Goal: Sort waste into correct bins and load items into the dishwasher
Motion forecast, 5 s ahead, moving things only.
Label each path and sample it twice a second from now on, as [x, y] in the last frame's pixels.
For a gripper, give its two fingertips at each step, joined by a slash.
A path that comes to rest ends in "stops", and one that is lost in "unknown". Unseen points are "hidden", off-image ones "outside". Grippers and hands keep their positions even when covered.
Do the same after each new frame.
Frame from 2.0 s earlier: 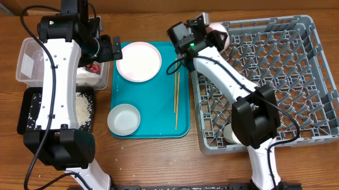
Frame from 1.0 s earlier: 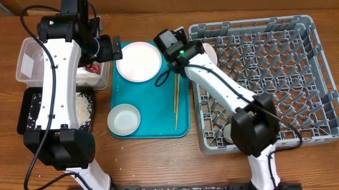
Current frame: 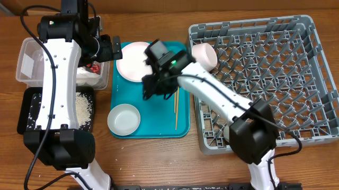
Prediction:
white bowl: [124, 120] [125, 119] [126, 118] [140, 117] [204, 74] [233, 63] [230, 67] [228, 73] [228, 76] stops
robot's right gripper: [146, 95]/[159, 92] [137, 117]/[147, 114] [143, 116]/[151, 114] [159, 114]/[159, 114] [231, 75]/[231, 75] [247, 69]/[248, 69] [243, 70]/[244, 70] [242, 78]/[242, 78] [243, 82]/[243, 82] [242, 80]/[242, 80] [240, 78]/[240, 78]

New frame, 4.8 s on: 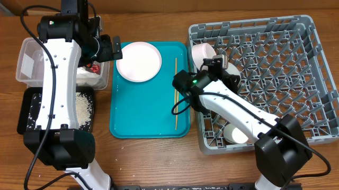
white bowl: [227, 75] [226, 74] [224, 77] [217, 83] hidden hidden [210, 98] stops
pink plate: [139, 62] [139, 62] [139, 62] [139, 62] [139, 62] [139, 62] [139, 62] [140, 66] [141, 77] [147, 83] [182, 60]
robot's right gripper: [241, 79]/[241, 79] [240, 78]/[240, 78] [236, 84]/[242, 83] [222, 87]/[233, 85] [209, 91]/[226, 88] [177, 69]/[202, 69] [158, 52]/[174, 54] [156, 69]/[167, 70] [167, 80]/[167, 80] [172, 79]/[172, 79] [200, 67]/[200, 67]

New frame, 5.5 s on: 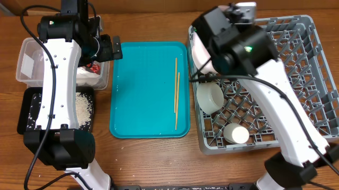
pink plate: [217, 38] [249, 36] [245, 42] [244, 39] [242, 34] [242, 31] [244, 29] [233, 36] [216, 48] hidden hidden
robot's right gripper: [250, 44]/[250, 44] [272, 47]/[272, 47] [266, 51]/[267, 51] [262, 51]/[262, 51] [262, 42]/[263, 42] [261, 39]/[261, 39] [260, 39]/[260, 39] [248, 38]/[269, 38] [220, 46]/[248, 42] [168, 66]/[189, 62] [168, 87]/[183, 86]

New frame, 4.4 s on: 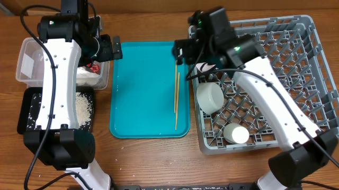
wooden chopstick: [175, 85] [173, 85] [170, 85] [168, 84] [168, 83] [191, 59] [221, 72] [233, 79] [233, 82] [232, 86] [232, 87]
robot's right gripper: [173, 57]/[196, 53] [166, 84]/[183, 83] [166, 86]/[178, 86] [172, 90]/[172, 90] [171, 88]/[171, 88] [195, 66]/[195, 66] [233, 69]/[233, 69] [236, 90]/[242, 89] [210, 69]/[220, 68] [180, 90]/[186, 90] [178, 101]/[186, 102]

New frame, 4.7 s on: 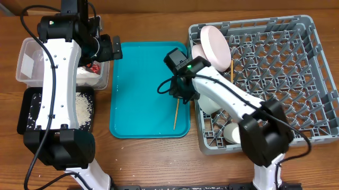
wooden chopstick: [232, 87] [232, 87] [232, 87] [232, 87] [232, 87] [232, 87] [232, 87] [232, 87] [232, 87] [233, 88] [235, 93]
wooden chopstick: [179, 101] [178, 101] [177, 101] [178, 95] [182, 78] [233, 68] [233, 73] [228, 79] [229, 78] [229, 79] [228, 81]
robot's right gripper: [181, 95]/[186, 96] [177, 101]/[186, 102] [178, 103]/[180, 103] [179, 104]/[179, 104] [186, 80]/[186, 80] [236, 70]/[236, 70] [236, 75]/[247, 75] [241, 72]/[275, 71] [274, 99]/[315, 95] [287, 79]/[330, 78] [242, 101]/[271, 93]

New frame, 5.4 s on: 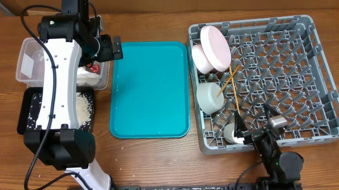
robot's left gripper: [95, 61]/[122, 55] [96, 60]/[123, 55] [96, 60]/[123, 55] [89, 39]/[122, 38] [91, 56]/[125, 65] [95, 99]/[127, 105] [90, 109]/[120, 110] [92, 111]/[121, 112] stops

